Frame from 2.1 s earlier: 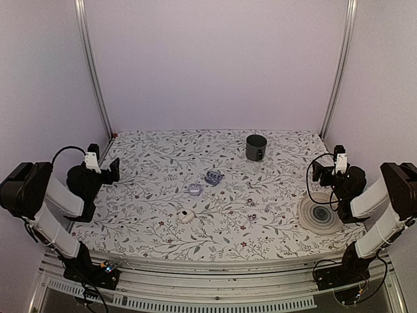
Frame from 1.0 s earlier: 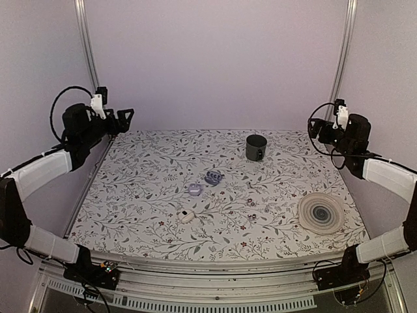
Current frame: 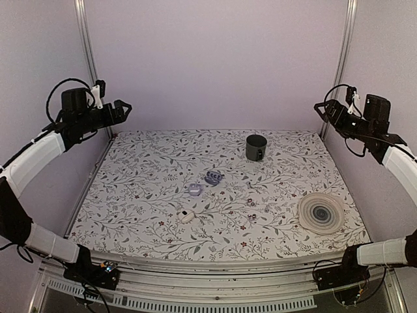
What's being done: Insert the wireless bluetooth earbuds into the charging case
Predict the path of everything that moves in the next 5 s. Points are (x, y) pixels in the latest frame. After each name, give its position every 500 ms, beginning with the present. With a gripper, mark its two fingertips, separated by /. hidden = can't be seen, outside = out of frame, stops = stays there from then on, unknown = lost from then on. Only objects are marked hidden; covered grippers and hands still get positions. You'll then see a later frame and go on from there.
robot's left gripper: (113, 113)/(131, 107) (114, 113)/(132, 107) (114, 113)/(132, 107) (118, 116)/(135, 110) (133, 128)/(151, 125) (165, 167)/(183, 169) (177, 189)/(196, 191) (182, 189)/(201, 191) (186, 192)/(203, 194) (179, 200)/(198, 204) (178, 214)/(196, 219)
robot's right gripper: (316, 106)/(330, 119) (314, 107)/(328, 121) (312, 108)/(325, 123) (312, 123)/(317, 139) (297, 120)/(310, 132) (292, 138)/(311, 144) (266, 160)/(284, 163) (264, 162)/(282, 166) (263, 164)/(282, 167) (263, 166)/(282, 170) (261, 167)/(280, 170)

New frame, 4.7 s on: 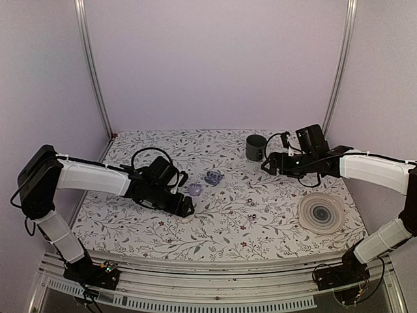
white charging case: (186, 216) hidden hidden (203, 216) (204, 218) (206, 219) (207, 217) hidden (205, 215) hidden hidden
robot's left gripper: (176, 208)/(194, 212) (182, 218)/(201, 222) (198, 212)/(216, 216) (193, 210)/(205, 222) (200, 211)/(204, 230) (206, 209)/(208, 230) (209, 200)/(217, 218) (189, 200)/(204, 208) (160, 199)/(175, 195) (163, 203)/(176, 196) (168, 213)/(178, 204)
robot's right gripper: (262, 167)/(281, 170) (261, 169)/(280, 172) (261, 173)/(280, 176) (257, 178)/(276, 179) (257, 180)/(276, 181) (257, 182)/(276, 182) (256, 184)/(275, 184) (242, 192)/(262, 191) (190, 210)/(211, 204) (197, 217)/(216, 210) (199, 219)/(212, 213)

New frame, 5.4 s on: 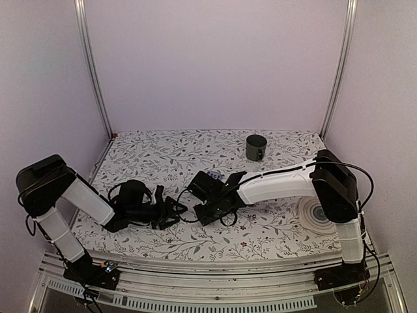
white charging case: hidden (194, 205) (193, 205) (193, 205) (194, 205) hidden hidden (206, 180) (203, 170) (205, 165) (208, 162)
robot's left gripper: (180, 219)/(187, 210) (190, 213)/(194, 205) (186, 211)/(189, 201) (191, 199)/(193, 191) (194, 205)/(197, 198) (196, 206)/(198, 203) (204, 191)/(205, 189) (202, 177)/(203, 175) (199, 169)/(199, 168) (200, 163)/(199, 162) (208, 161)/(207, 161)
robot's right gripper: (200, 218)/(211, 213) (192, 209)/(203, 204) (192, 208)/(202, 203) (191, 210)/(201, 205) (192, 210)/(202, 205) (193, 209)/(204, 204) (194, 199)/(209, 193) (202, 179)/(220, 179) (213, 168)/(229, 171) (217, 159)/(225, 163) (213, 163)/(218, 167)

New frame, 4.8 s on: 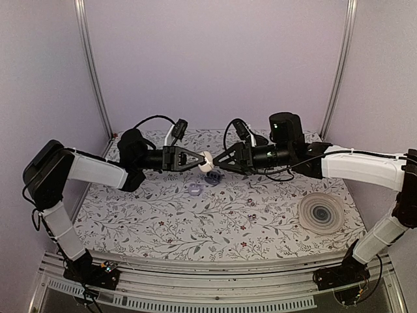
white charging case: (206, 162) (209, 162) (208, 163) (208, 162) (208, 154) (208, 145) (198, 158) (194, 167) (194, 172) (184, 177) (180, 182)
robot's left gripper: (205, 160)/(204, 160) (209, 161)/(208, 161) (207, 162)/(204, 162) (205, 162)/(203, 162) (205, 154)/(203, 154) (205, 146)/(203, 146) (190, 156)/(189, 156) (190, 168)/(189, 168) (190, 171)/(189, 171) (180, 176)/(178, 177) (177, 183)/(176, 183)
robot's right gripper: (214, 162)/(220, 166) (213, 164)/(217, 167) (216, 163)/(220, 166) (218, 162)/(222, 166) (215, 161)/(223, 162) (215, 151)/(221, 153) (235, 157)/(244, 160) (238, 174)/(251, 175) (237, 178)/(252, 179) (219, 195)/(230, 194) (211, 208)/(221, 205)

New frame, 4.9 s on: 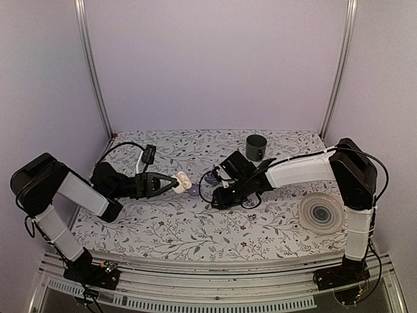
white charging case: (181, 183) (177, 179) (177, 178) (178, 179) (178, 179) (177, 178) (176, 181) (179, 184) (191, 185) (202, 169) (207, 161)
robot's left gripper: (178, 181)/(176, 182) (174, 178)/(172, 179) (174, 178)/(173, 179) (174, 178)/(174, 179) (174, 178)/(174, 179) (173, 177)/(174, 178) (172, 181)/(173, 181) (175, 183)/(176, 183) (190, 185)/(191, 185) (201, 164)/(203, 164) (202, 161)/(205, 160)
robot's right gripper: (212, 205)/(222, 203) (216, 209)/(225, 205) (215, 209)/(222, 206) (215, 209)/(222, 206) (214, 210)/(222, 206) (215, 209)/(221, 206) (216, 208)/(220, 206) (222, 203)/(227, 202) (218, 174)/(223, 174) (214, 157)/(219, 158) (217, 146)/(222, 146)

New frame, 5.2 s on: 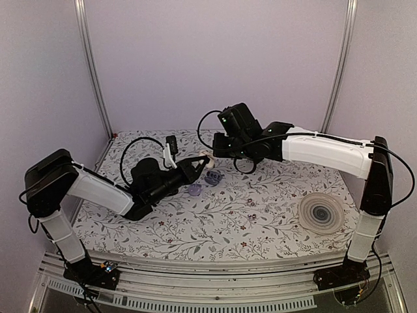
white charging case: (207, 160) (208, 158) (208, 154) (206, 144) (203, 137) (202, 135) (201, 134) (198, 136) stops
robot's left gripper: (204, 159)/(207, 158) (205, 156)/(208, 155) (205, 152)/(208, 151) (204, 145)/(207, 145) (202, 139)/(204, 138) (199, 133)/(201, 133) (198, 132)/(200, 132) (196, 136)/(198, 137) stops
robot's right gripper: (216, 145)/(222, 146) (213, 145)/(219, 145) (212, 145)/(218, 145) (208, 138)/(216, 139) (207, 133)/(216, 134) (208, 128)/(216, 130) (206, 128)/(214, 129) (209, 125)/(219, 126) (213, 122)/(223, 122) (213, 120)/(222, 120) (211, 126)/(221, 126)

